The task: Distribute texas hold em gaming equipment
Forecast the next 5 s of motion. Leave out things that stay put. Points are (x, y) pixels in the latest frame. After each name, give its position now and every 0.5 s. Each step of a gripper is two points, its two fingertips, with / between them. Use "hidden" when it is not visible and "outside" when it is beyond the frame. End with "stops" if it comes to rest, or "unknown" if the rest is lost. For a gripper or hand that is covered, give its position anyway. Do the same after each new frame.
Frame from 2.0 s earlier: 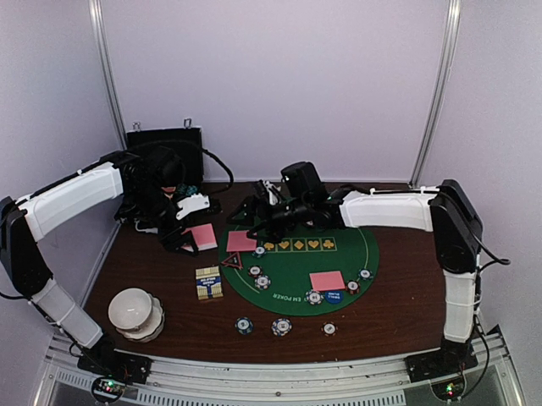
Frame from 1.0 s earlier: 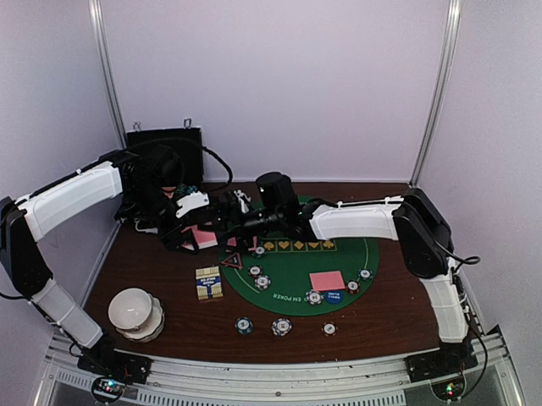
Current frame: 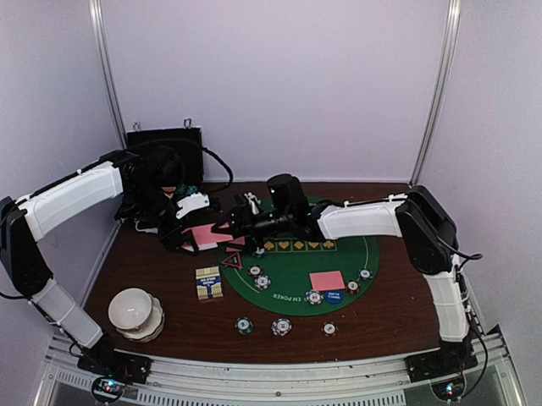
deck of red-backed cards: (199, 238) (199, 237) (196, 236) (192, 234) stops
red-backed black-suit face card: (216, 233) (225, 252) (226, 255) (226, 256) (226, 256) (225, 256) (223, 254) (222, 252) (212, 256) (193, 294) (186, 324)
red-backed playing card: (199, 236) (199, 235) (196, 235) (192, 232) stops
robot's left gripper: (194, 236)/(197, 253) (194, 235)/(197, 253) (191, 234)/(195, 252) (185, 232)/(189, 249) stops
robot's right gripper: (214, 230)/(224, 243) (219, 228)/(224, 238) (225, 232)/(237, 246) (233, 241)/(246, 247) (237, 255)/(249, 259) (234, 256)/(243, 261) (231, 254)/(235, 257) (231, 254)/(231, 254) (229, 245)/(229, 245) (214, 296)/(222, 299) (218, 272)/(244, 277)

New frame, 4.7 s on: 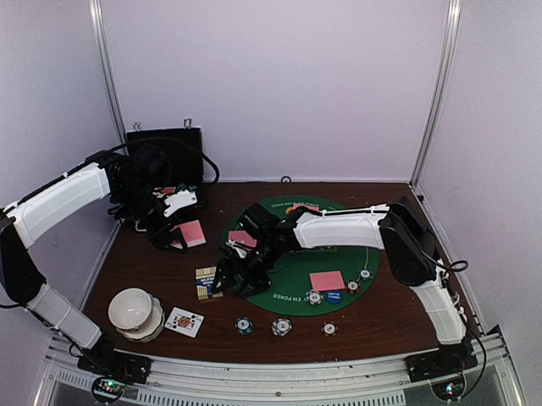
red-backed black-suit face card: (184, 322) (188, 326) (193, 331) stops
red-backed playing card: (188, 233) (188, 233) (189, 233) (190, 231) (192, 232) (195, 232) (200, 231) (202, 230) (201, 230) (199, 227) (217, 217)
robot's right gripper: (214, 290)/(239, 295) (223, 260)/(253, 263) (224, 250)/(249, 263) (205, 229)/(221, 243) (195, 230)/(209, 246) (192, 231)/(203, 246) (203, 229)/(211, 240) (212, 227)/(217, 235) (212, 224)/(213, 228) (206, 224)/(209, 230) (214, 228)/(214, 228)

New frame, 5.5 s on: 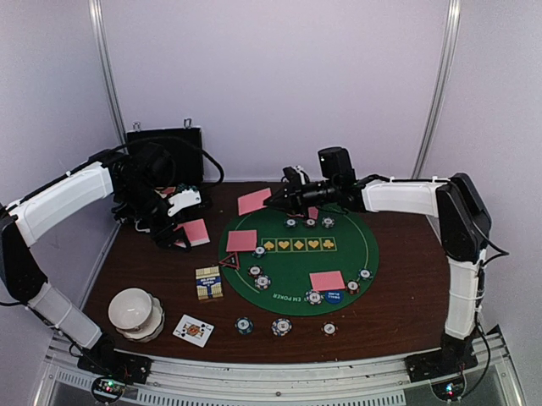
red-backed playing card: (255, 201) (294, 192) (298, 198) (302, 204) (304, 207) hidden hidden hidden hidden hidden hidden
robot's right gripper: (265, 204)/(265, 204) (302, 194)/(302, 194) (307, 201)/(307, 201) (309, 198)/(313, 202) (313, 197)/(325, 207) (277, 194)/(294, 206) (224, 223)/(240, 238) (206, 222)/(222, 238) (195, 227)/(210, 243) (193, 224)/(205, 240) (205, 225)/(215, 239)

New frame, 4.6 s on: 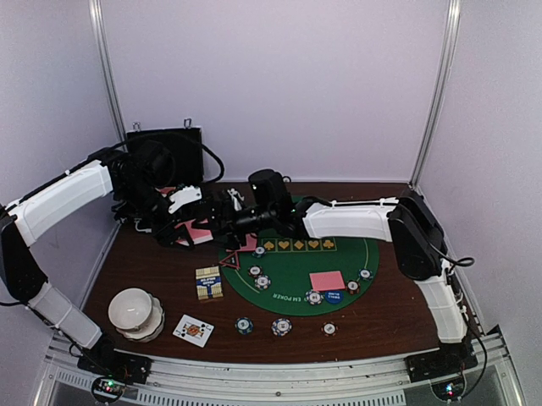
red-backed playing card: (195, 230) (203, 229) (219, 226) (237, 221) (254, 217) (316, 266) (327, 280) stops
robot's right gripper: (194, 225)/(206, 240) (206, 226)/(215, 238) (214, 223)/(217, 229) (216, 225)/(216, 225) (265, 214)/(265, 214) (324, 262)/(324, 262) (337, 276)/(341, 278) (318, 243)/(342, 255) (247, 246)/(274, 259) (216, 232)/(238, 247) (200, 229)/(218, 245)

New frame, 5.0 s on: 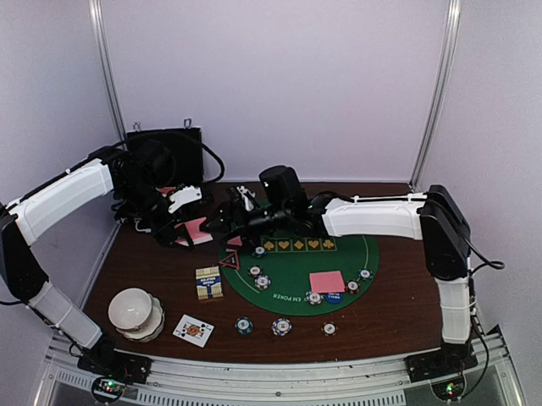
red-backed red-suit number card: (195, 230) (195, 230) (195, 230) (196, 230) (198, 229) (199, 229) (200, 230) (204, 229) (205, 228) (209, 224) (237, 219)
robot's right gripper: (200, 229)/(218, 245) (189, 232)/(205, 247) (194, 232)/(206, 245) (201, 229)/(208, 237) (208, 227)/(218, 237) (200, 226)/(211, 239) (197, 229)/(206, 241) (209, 227)/(213, 233) (214, 226)/(217, 231) (221, 224)/(221, 224) (242, 219)/(242, 219)

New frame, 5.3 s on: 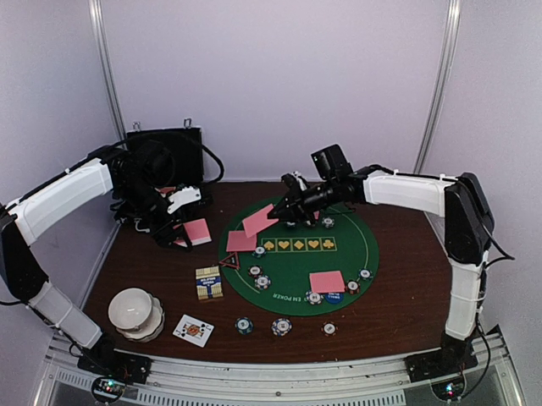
red-backed red-suit number card: (261, 220) (293, 215) hidden hidden (284, 247) stops
robot's right gripper: (268, 218)/(268, 218) (297, 212)/(297, 212) (288, 221)/(288, 221) (284, 241)/(284, 239) (285, 250)/(292, 218) (295, 200)/(324, 181) (297, 223)/(320, 227) (286, 243)/(302, 251) (281, 239)/(294, 248) (275, 223)/(295, 239) (217, 215)/(237, 238)

